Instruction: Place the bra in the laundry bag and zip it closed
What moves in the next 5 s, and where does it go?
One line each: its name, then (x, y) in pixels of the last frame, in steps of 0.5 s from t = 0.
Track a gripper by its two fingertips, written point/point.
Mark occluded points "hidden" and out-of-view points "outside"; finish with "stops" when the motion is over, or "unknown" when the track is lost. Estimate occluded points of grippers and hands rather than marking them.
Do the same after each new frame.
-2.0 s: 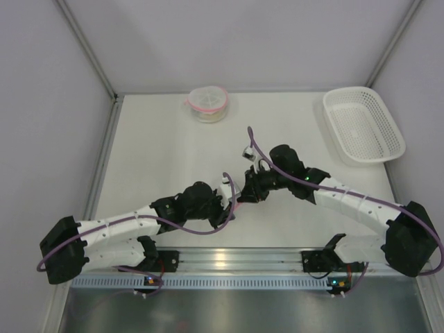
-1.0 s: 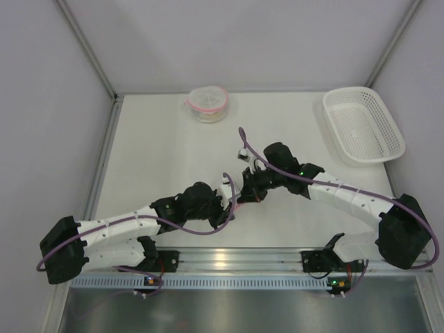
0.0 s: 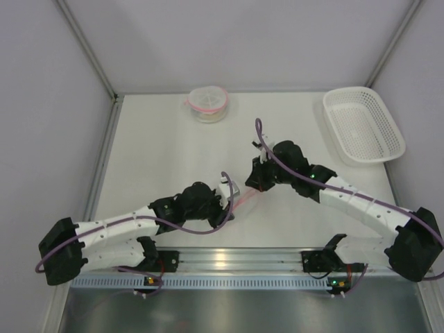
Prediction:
white mesh laundry bag with pink zipper: (243, 196) (241, 197) (240, 198) (240, 198) (240, 198) (241, 198) (242, 198) (248, 197) (253, 194) (251, 186) (248, 183)
robot's left gripper: (233, 218)/(234, 218) (234, 220)/(234, 220) (234, 221)/(235, 221) (235, 220)/(235, 221) (235, 220)/(235, 220) (234, 220)/(234, 220) (236, 217)/(236, 217) (241, 190)/(241, 190) (228, 187)/(244, 190) (213, 184)/(228, 181) (224, 182)/(236, 180)
robot's right gripper: (246, 182)/(246, 182) (236, 197)/(240, 192) (235, 204)/(240, 199) (236, 202)/(236, 202) (237, 201)/(238, 200) (239, 207)/(241, 205) (240, 202)/(241, 202) (245, 172)/(246, 172) (264, 175)/(264, 175) (268, 169)/(268, 169) (260, 165)/(260, 165)

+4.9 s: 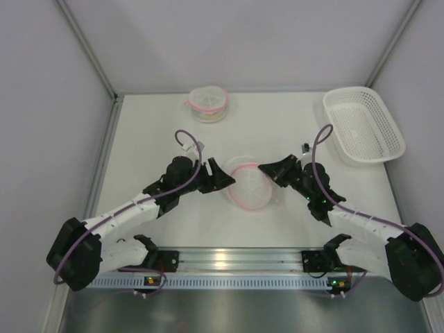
white mesh laundry bag with pink zipper: (248, 184) (248, 180) (250, 184) (234, 180) (223, 179) (222, 182) (223, 181) (224, 181) (224, 181) (224, 182) (225, 178)
robot's left gripper: (223, 184)/(235, 181) (226, 181)/(239, 182) (236, 180)/(236, 180) (225, 158)/(225, 158) (213, 161)/(213, 161) (212, 166)/(212, 166) (214, 165)/(214, 165) (215, 164)/(215, 164) (214, 166)/(214, 166) (214, 166)/(214, 166) (211, 161)/(211, 161)
robot's right gripper: (261, 166)/(261, 166) (258, 164)/(258, 164) (260, 163)/(260, 163) (270, 150)/(284, 155) (263, 158)/(273, 161) (250, 163)/(254, 172) (245, 167)/(247, 178) (244, 167)/(244, 176) (244, 168)/(244, 171) (246, 170)/(246, 170) (252, 166)/(252, 166)

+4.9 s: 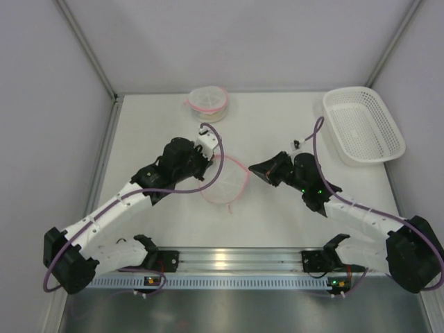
white mesh laundry bag with pink zipper: (224, 179) (235, 182) (248, 183) (257, 182) (256, 181) (257, 181) (256, 181) (251, 184) (249, 192) (250, 199) (250, 199)
robot's left gripper: (211, 162)/(211, 162) (206, 165)/(222, 174) (225, 141)/(239, 159) (240, 159)/(247, 176) (240, 153)/(253, 163) (255, 160)/(272, 168) (260, 175)/(272, 180) (254, 177)/(254, 177) (246, 191)/(246, 191) (248, 210)/(248, 210) (248, 215)/(248, 215)
robot's right gripper: (250, 168)/(250, 168) (259, 162)/(259, 162) (252, 158)/(252, 158) (253, 153)/(253, 153) (264, 147)/(264, 147) (267, 150)/(267, 150) (268, 150)/(268, 150) (266, 151)/(266, 151) (263, 146)/(263, 146) (249, 178)/(255, 175) (254, 193)/(260, 190)

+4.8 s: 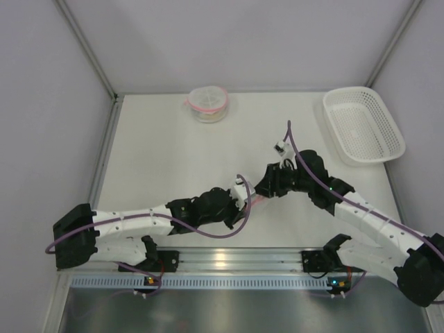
white mesh laundry bag with pink zipper: (250, 199) (250, 198) (247, 192) (250, 190) (255, 190) (258, 187) (263, 194) (266, 193) (266, 184) (266, 176) (262, 175)
robot's left gripper: (247, 215)/(247, 215) (247, 215)/(247, 215) (246, 210)/(246, 210) (249, 207)/(249, 207) (258, 201)/(258, 201) (253, 192)/(253, 192) (228, 170)/(245, 180) (239, 169)/(252, 177) (248, 171)/(261, 177) (237, 172)/(252, 175) (241, 156)/(254, 163)
robot's right gripper: (253, 190)/(260, 187) (253, 197)/(258, 195) (252, 198)/(254, 197) (256, 188)/(256, 188) (256, 178)/(256, 178) (253, 173)/(253, 173) (259, 170)/(259, 170) (259, 167)/(259, 167) (267, 154)/(267, 154) (270, 148)/(270, 148) (265, 147)/(265, 147)

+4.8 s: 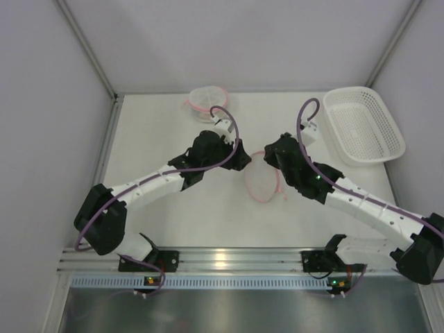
white mesh laundry bag with pink zipper: (262, 176) (261, 173) (258, 169) (251, 175) (245, 178) (244, 182) (245, 183) (248, 182) stops
robot's left gripper: (238, 156)/(251, 160) (235, 156)/(247, 171) (250, 163)/(252, 166) (249, 168)/(249, 169) (245, 178)/(245, 178) (241, 185)/(241, 185) (247, 192)/(247, 192) (242, 186)/(254, 205) (240, 153)/(257, 169) (253, 164)/(267, 180) (246, 153)/(255, 168)
robot's right gripper: (267, 146)/(267, 146) (262, 145)/(262, 145) (256, 144)/(256, 144) (263, 143)/(263, 143) (264, 142)/(264, 142) (266, 152)/(279, 156) (255, 167)/(258, 169) (260, 164)/(260, 164) (262, 156)/(262, 156) stops

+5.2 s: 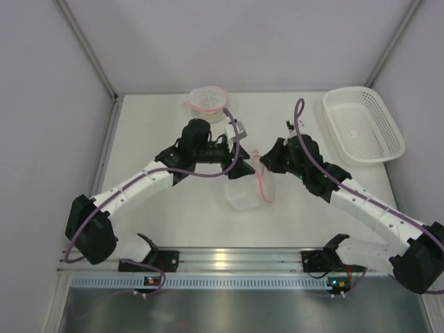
white mesh laundry bag with pink zipper: (250, 182) (249, 182) (251, 183) (252, 183) (253, 180) (254, 181) (256, 181) (258, 182) (261, 184) (261, 181) (257, 177)
robot's left gripper: (251, 158)/(255, 172) (254, 170)/(257, 180) (261, 175)/(261, 176) (258, 176)/(258, 176) (261, 178)/(263, 181) (260, 170)/(265, 181) (267, 176)/(267, 176) (263, 175)/(263, 175) (263, 184)/(263, 184) (259, 175)/(259, 175) (256, 168)/(256, 168)
robot's right gripper: (261, 158)/(261, 158) (261, 158)/(261, 158) (261, 158)/(261, 158) (264, 156)/(264, 156) (268, 154)/(268, 154) (266, 155)/(266, 155) (264, 154)/(264, 154) (265, 153)/(265, 153) (268, 147)/(268, 147) (254, 143)/(270, 145) (265, 158)/(280, 157)

